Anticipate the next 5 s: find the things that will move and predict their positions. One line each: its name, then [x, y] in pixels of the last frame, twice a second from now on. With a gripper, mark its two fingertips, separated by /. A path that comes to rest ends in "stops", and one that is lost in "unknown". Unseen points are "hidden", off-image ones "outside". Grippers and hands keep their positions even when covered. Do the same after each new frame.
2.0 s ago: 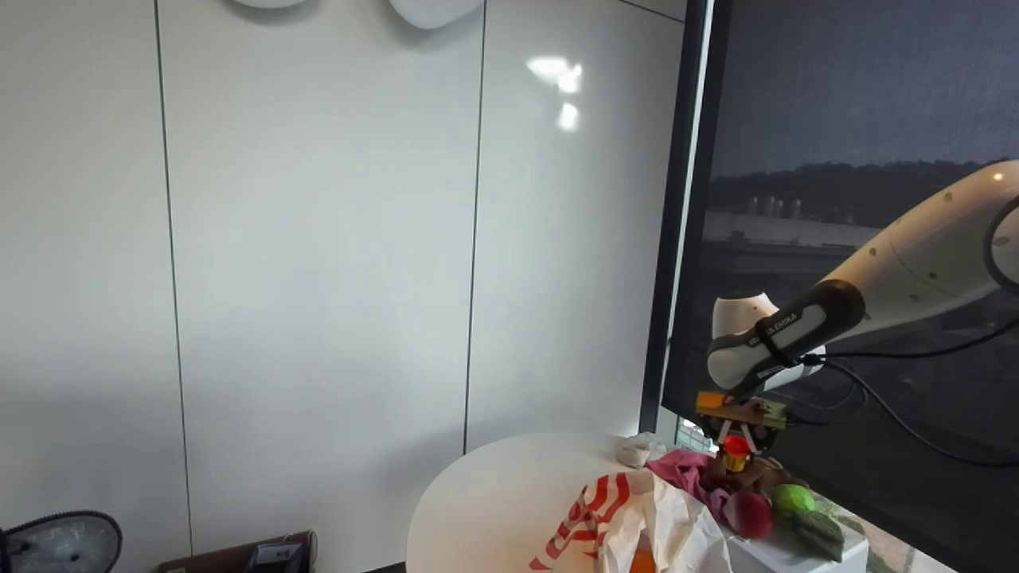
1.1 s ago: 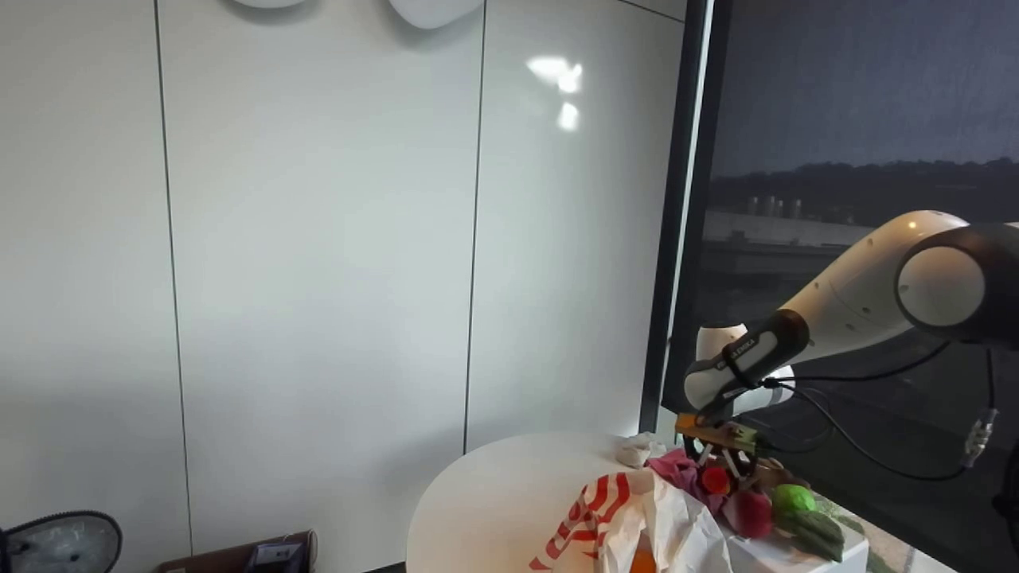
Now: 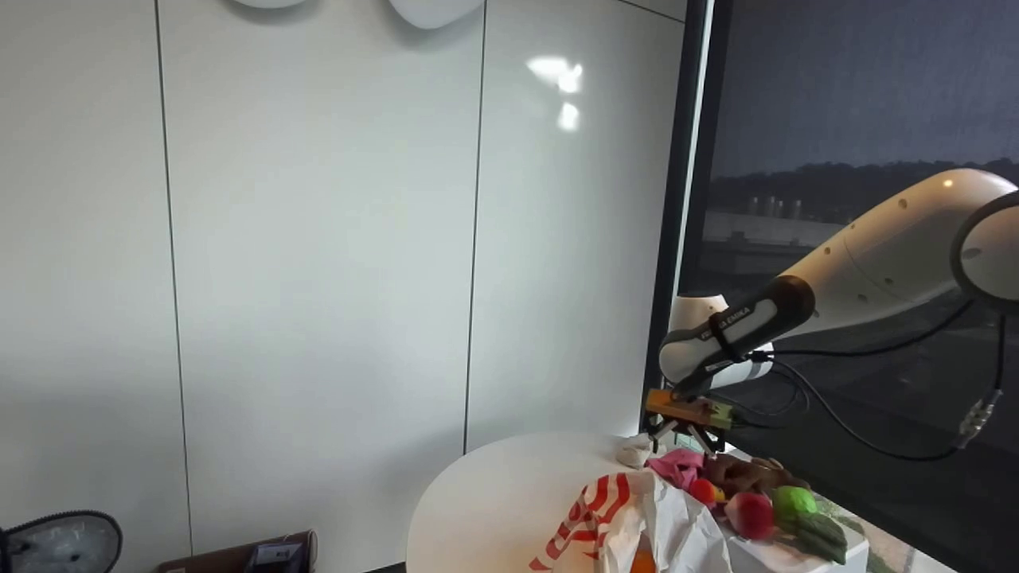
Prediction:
white and red plastic bag: [640, 528] [640, 528] [640, 529] [635, 531] [629, 533] [629, 534] [625, 535] [621, 537] stops
gripper: [704, 463]/[658, 451] [724, 501]/[669, 497] outside outside outside outside outside outside/[586, 566] outside/[582, 564] outside/[585, 571] outside

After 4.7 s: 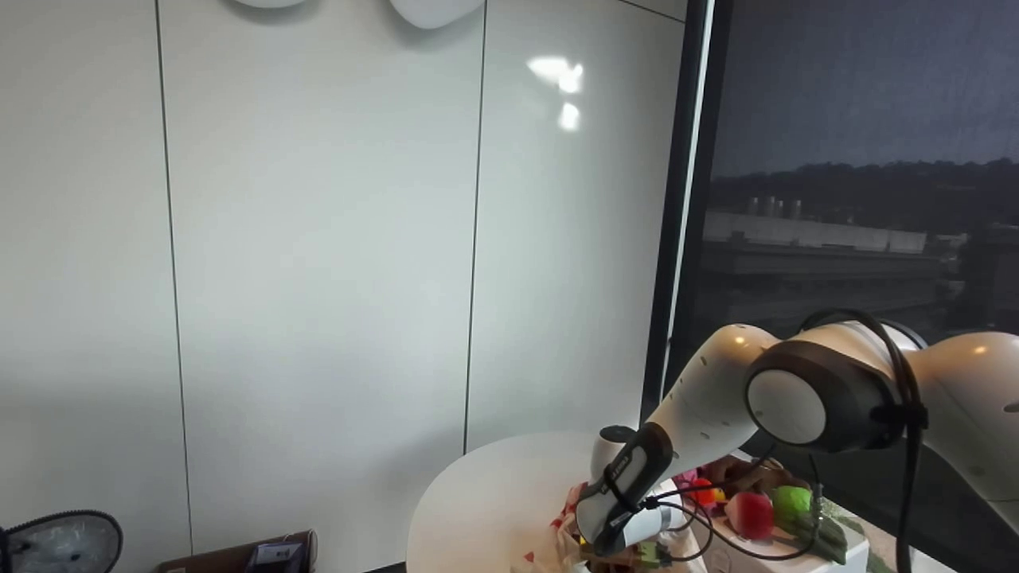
gripper: outside outside [617, 568]/[589, 567] [621, 559]/[579, 558] [616, 550]/[576, 555] [622, 544]/[583, 553] [616, 547]/[592, 553] [604, 541]/[601, 542] [614, 542]/[597, 546] [618, 549]/[577, 556] [626, 555]/[584, 561]

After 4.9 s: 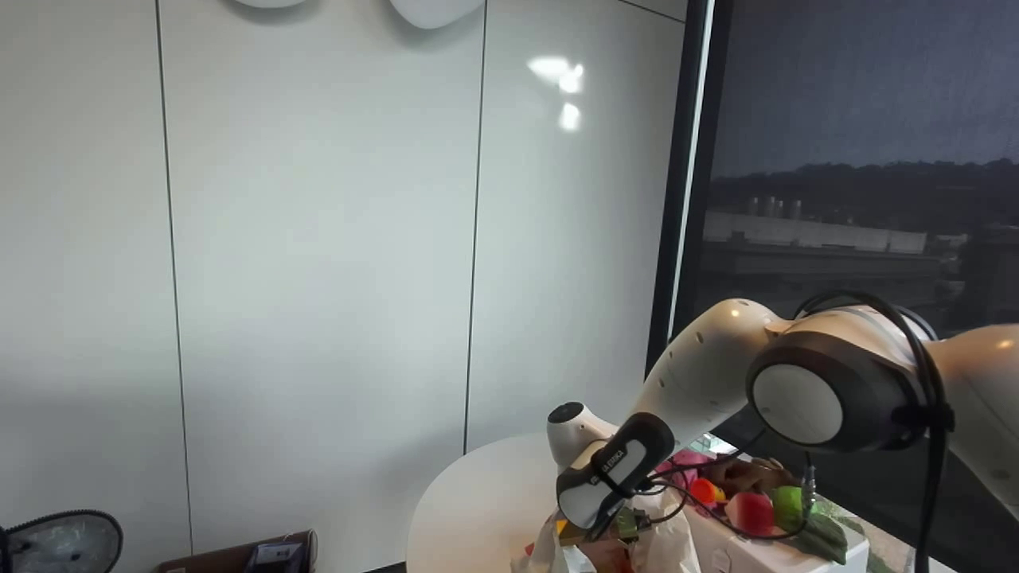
yellow tub with pink lid: hidden hidden hidden hidden hidden [646, 511] [682, 475] [727, 443] [734, 455] [734, 478] [735, 486]
gripper: [625, 553]/[583, 560] [629, 570]/outside outside outside outside [656, 538]/[623, 547] [705, 477]/[671, 480] [756, 445]/[724, 443] [752, 464]/[722, 460] [760, 477]/[727, 472] [729, 453]/[686, 445]

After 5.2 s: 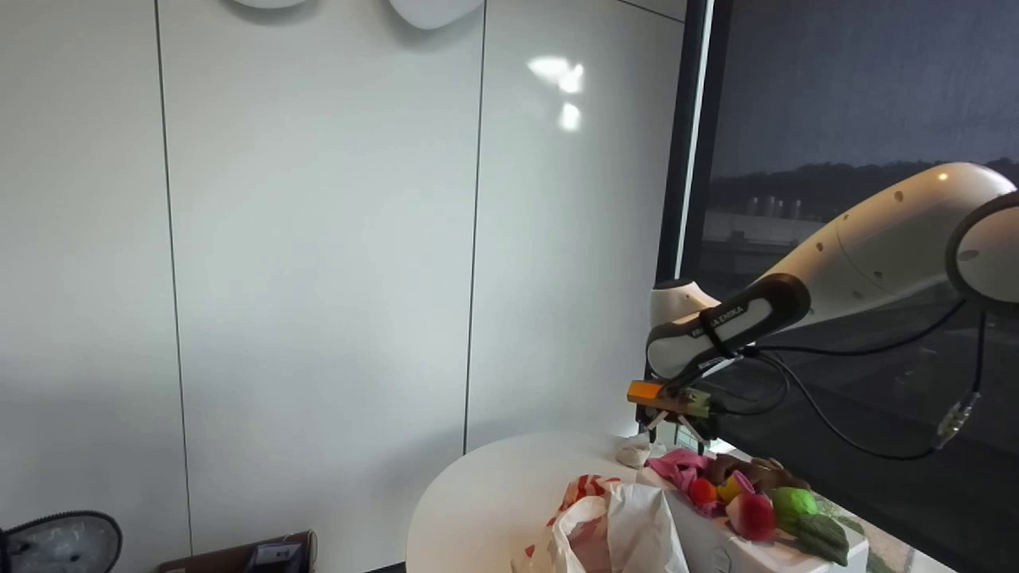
gripper: [700, 451]/[655, 441] [645, 519]/[594, 505] outside outside outside outside/[617, 566] outside/[621, 556] outside/[606, 559] outside outside/[618, 544] [645, 571]/[615, 542]

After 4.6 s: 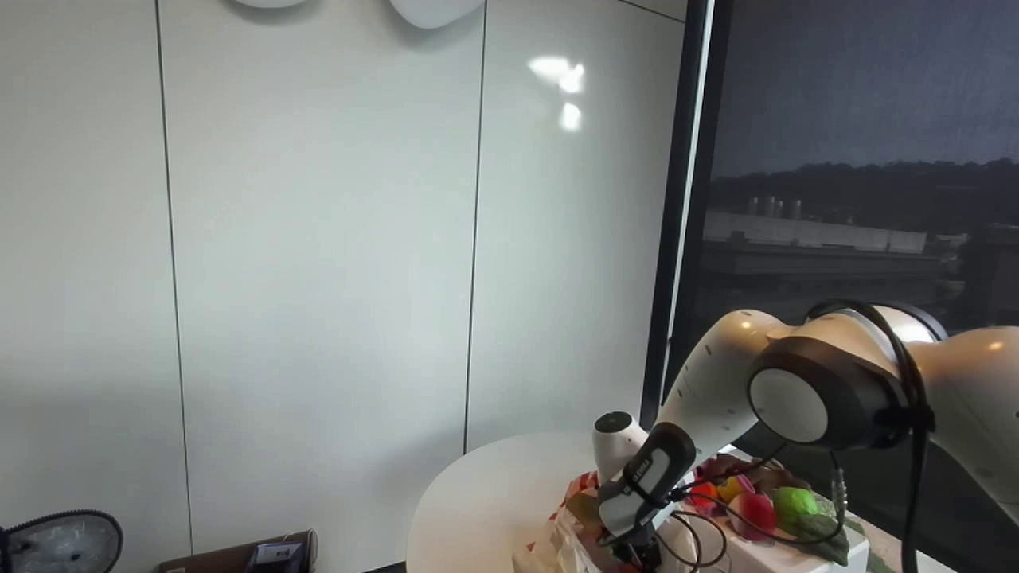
orange fruit: hidden hidden hidden hidden hidden [669, 484] [681, 525] [693, 569] [729, 522] [755, 475] [764, 481]
white and red plastic bag: [610, 533] [610, 534] [610, 535] [611, 530] [613, 521] [614, 513] [600, 530] [585, 549] stops
gripper: [647, 570]/[618, 541] [645, 571]/[615, 543] [651, 570]/[625, 546] [629, 571]/[602, 548] [635, 550]/[600, 535] [687, 493]/[646, 483] [711, 521]/[663, 519] outside [753, 522]/[710, 520] [776, 476]/[739, 467] [786, 481]/[751, 466]

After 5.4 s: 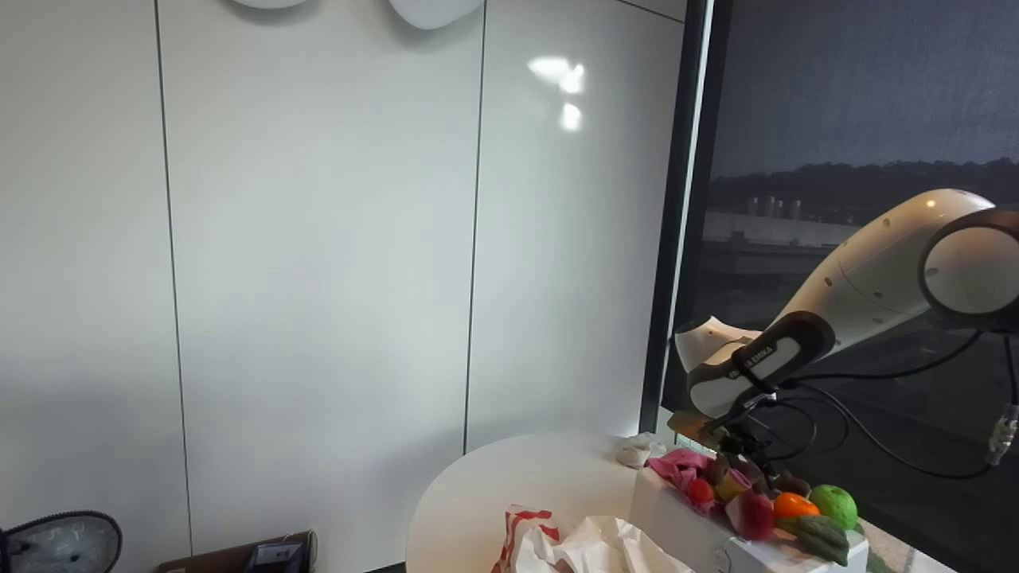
gripper: [775, 485]/[738, 466] [710, 463]/[676, 440] [649, 516]/[608, 490] outside outside outside outside outside outside outside outside

